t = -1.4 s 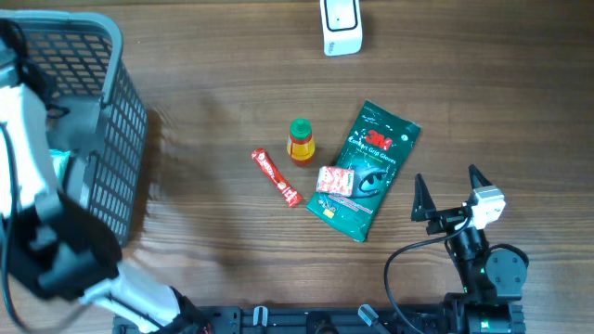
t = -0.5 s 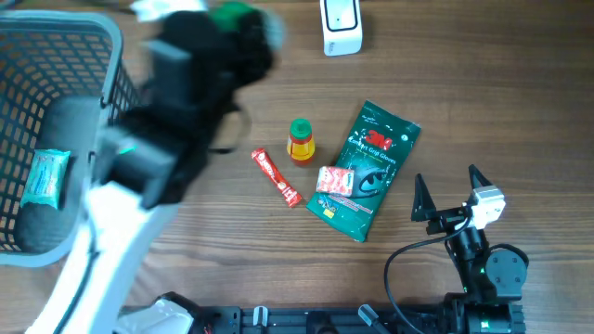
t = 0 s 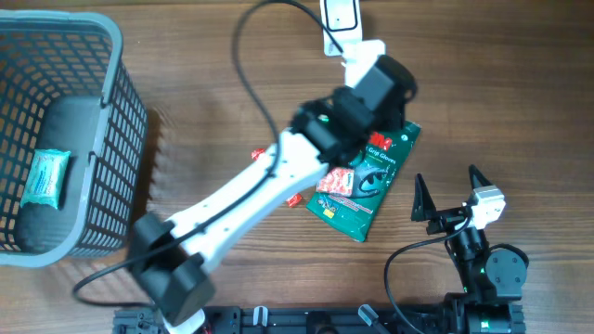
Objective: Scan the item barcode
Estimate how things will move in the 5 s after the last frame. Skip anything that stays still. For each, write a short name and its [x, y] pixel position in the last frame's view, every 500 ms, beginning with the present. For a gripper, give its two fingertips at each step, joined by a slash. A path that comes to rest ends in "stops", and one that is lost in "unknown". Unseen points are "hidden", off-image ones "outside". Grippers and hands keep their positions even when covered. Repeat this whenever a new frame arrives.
teal wipes packet: [46, 177] [46, 177] [46, 177] [46, 177] hidden [46, 177] [46, 177] hidden hidden [52, 147] [100, 95]
robot's left gripper: [365, 99]/[398, 99] [367, 130]/[397, 132] [354, 135]/[395, 139] [325, 52]/[388, 50] [88, 62]/[133, 13] outside [40, 190]/[13, 154] [69, 198]/[46, 167] [60, 182]/[57, 179] [26, 149]/[25, 149] [22, 106]/[22, 106]

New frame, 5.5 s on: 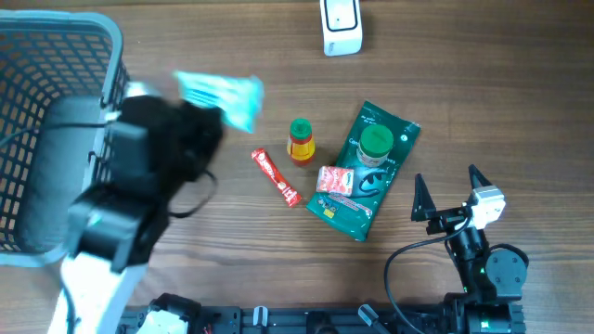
teal wipes packet: [219, 99] [297, 174] [305, 173] [298, 174] [290, 173] stops
robot's left gripper: [220, 113]/[220, 113] [286, 173]/[286, 173] [299, 171]/[300, 171] [289, 181]/[310, 160] [272, 191]/[299, 165] [215, 118]/[255, 99] [144, 157]/[195, 136] [139, 201]/[193, 183] [137, 220]/[192, 202] stops

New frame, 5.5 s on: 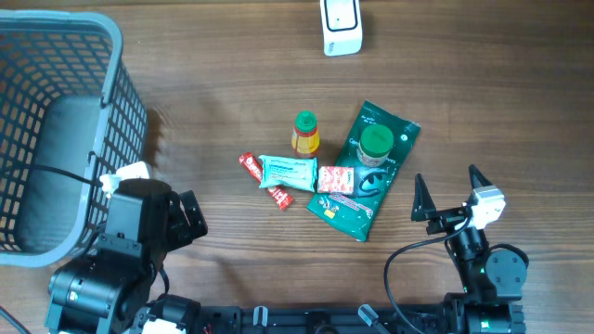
small jar with green lid: [374, 146] [374, 146] [374, 146] [374, 146] [374, 146] [374, 146] [374, 146] [374, 146] [374, 146] [374, 149] [383, 156]
robot's right gripper: [418, 176]/[467, 167] [427, 174]/[480, 167] [416, 177]/[464, 166] [409, 182]/[404, 191] [412, 199]/[420, 215] [438, 177]/[451, 219] [428, 149]/[432, 201] [390, 130]/[398, 179] [379, 120]/[388, 163] [368, 131]/[376, 164] [375, 149]/[393, 170]

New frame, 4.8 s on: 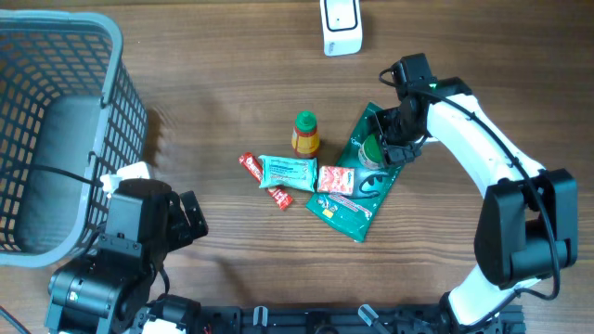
small jar with green lid: [374, 151] [389, 155] [391, 150] [391, 149] [391, 149] [390, 149] [388, 150] [387, 160] [385, 175] [338, 220] [327, 238]
robot's right gripper: [371, 137]/[381, 163] [376, 143]/[405, 154] [379, 145]/[414, 148] [383, 127]/[427, 148] [387, 113]/[415, 150] [383, 124]/[408, 159] [379, 140]/[400, 166] [377, 151]/[400, 170] [374, 165]/[401, 185] [312, 222]/[344, 232] [294, 236]/[327, 245]

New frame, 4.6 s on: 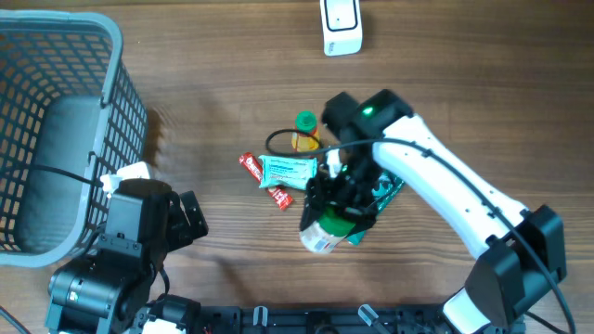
small jar with green lid: [327, 231] [327, 240] [353, 228] [375, 180] [347, 144] [343, 140] [340, 142] [340, 144] [345, 148] [357, 154] [359, 144]
robot's right gripper: [303, 229]/[335, 238] [294, 236]/[328, 245] [326, 243]/[361, 252] [374, 119]/[410, 139] [371, 72]/[408, 90] [358, 83]/[398, 102] [339, 122]/[369, 141] [328, 135]/[354, 150] [334, 144]/[358, 157] [345, 145]/[365, 166] [347, 129]/[358, 159]

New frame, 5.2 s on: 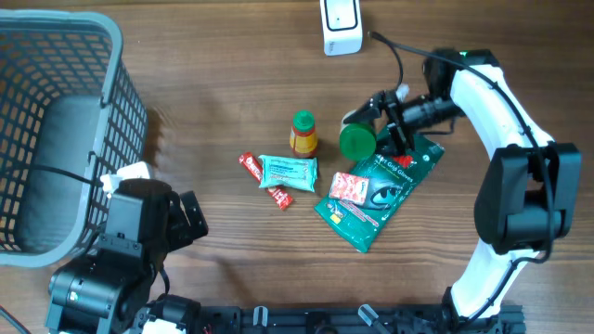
small jar with green lid: [357, 137] [363, 143] [355, 141] [346, 140] [342, 138] [354, 138] [360, 142] stops
robot's right gripper: [348, 122]/[361, 148] [351, 130]/[365, 157] [333, 111]/[339, 140] [332, 123]/[339, 150] [333, 124]/[341, 155] [341, 124]/[350, 159] [366, 121]/[379, 161] [381, 97]/[409, 135] [357, 118]/[387, 150] [351, 134]/[373, 157] [349, 137]/[369, 155]

